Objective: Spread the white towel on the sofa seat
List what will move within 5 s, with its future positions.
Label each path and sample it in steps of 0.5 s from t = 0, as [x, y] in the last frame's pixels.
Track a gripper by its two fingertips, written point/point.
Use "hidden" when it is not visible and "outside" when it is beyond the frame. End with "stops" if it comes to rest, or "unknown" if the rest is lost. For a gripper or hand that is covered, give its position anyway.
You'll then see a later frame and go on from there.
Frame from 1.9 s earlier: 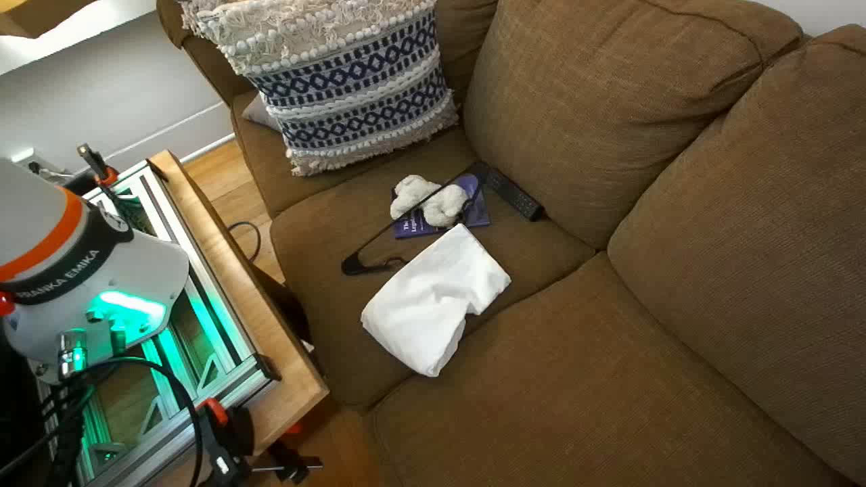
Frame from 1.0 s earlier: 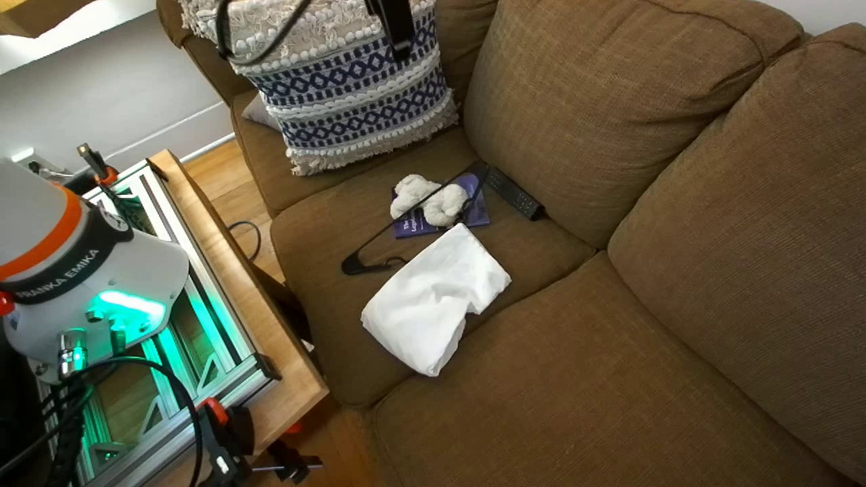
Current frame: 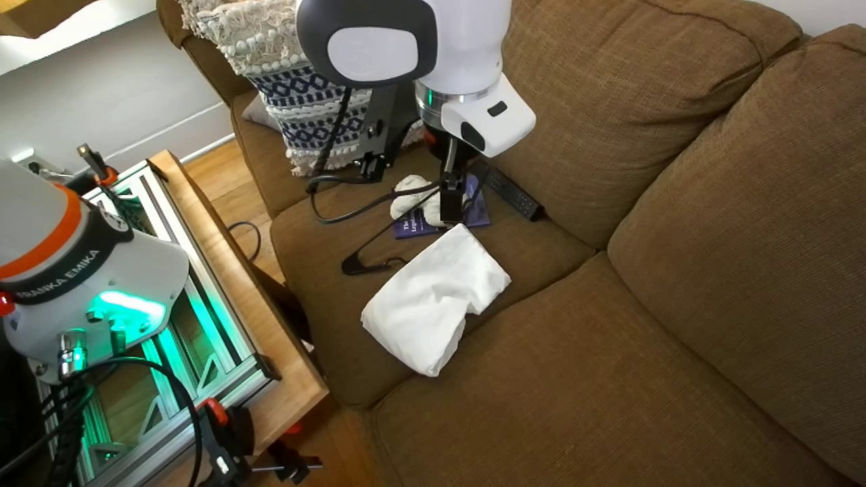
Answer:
white towel: [434, 299] [434, 299] [434, 299] [434, 299] [434, 299] [434, 299] [434, 299] [434, 299] [434, 299] [436, 307] [437, 321]
black clothes hanger: [422, 225] [422, 225] [422, 225] [422, 225] [422, 225] [422, 225] [422, 225] [422, 225] [422, 226] [431, 232] [446, 243]
gripper: [452, 221]/[454, 176] [456, 232]/[472, 195] [458, 253]/[483, 232] [451, 249]/[477, 233] [458, 254]/[482, 237] [464, 267]/[485, 247] [470, 263]/[491, 243] [469, 263]/[486, 246] [469, 263]/[480, 252] [472, 265]/[473, 264] [479, 296]/[481, 295]

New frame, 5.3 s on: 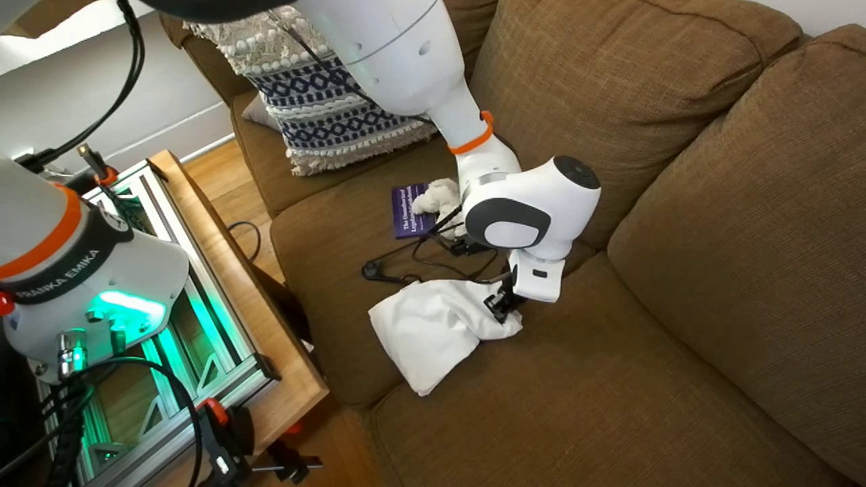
white towel: [438, 329] [490, 340] [524, 336] [560, 330] [590, 338] [586, 347] stops
gripper: [500, 320]/[502, 319] [566, 313]/[569, 312] [580, 302]/[583, 300] [645, 296]/[648, 294] [682, 314]/[686, 312] [650, 334]/[671, 326] [614, 339]/[670, 325] [546, 282]/[593, 268] [453, 326]/[498, 323] [442, 336]/[490, 338] [454, 308]/[499, 317]

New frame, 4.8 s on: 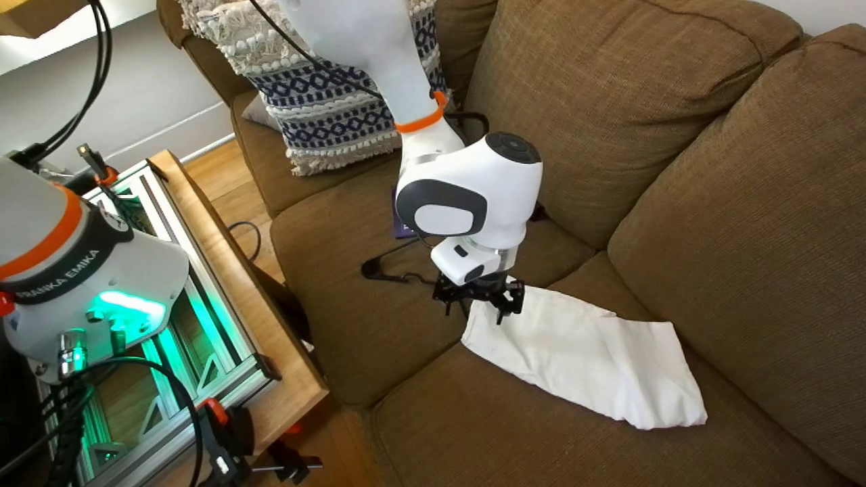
white towel: [585, 352] [585, 352] [585, 352] [585, 352] [585, 352] [585, 354] [588, 357] [583, 342] [557, 314] [543, 308] [543, 308]
gripper: [449, 314]/[495, 321] [457, 308]/[500, 320] [462, 309]/[504, 322] [468, 295]/[504, 309] [482, 305]/[497, 311] [492, 309]/[494, 310] [496, 321]/[498, 321] [504, 279]/[506, 279] [470, 246]/[472, 246] [442, 247]/[458, 244] [437, 268]/[479, 269]

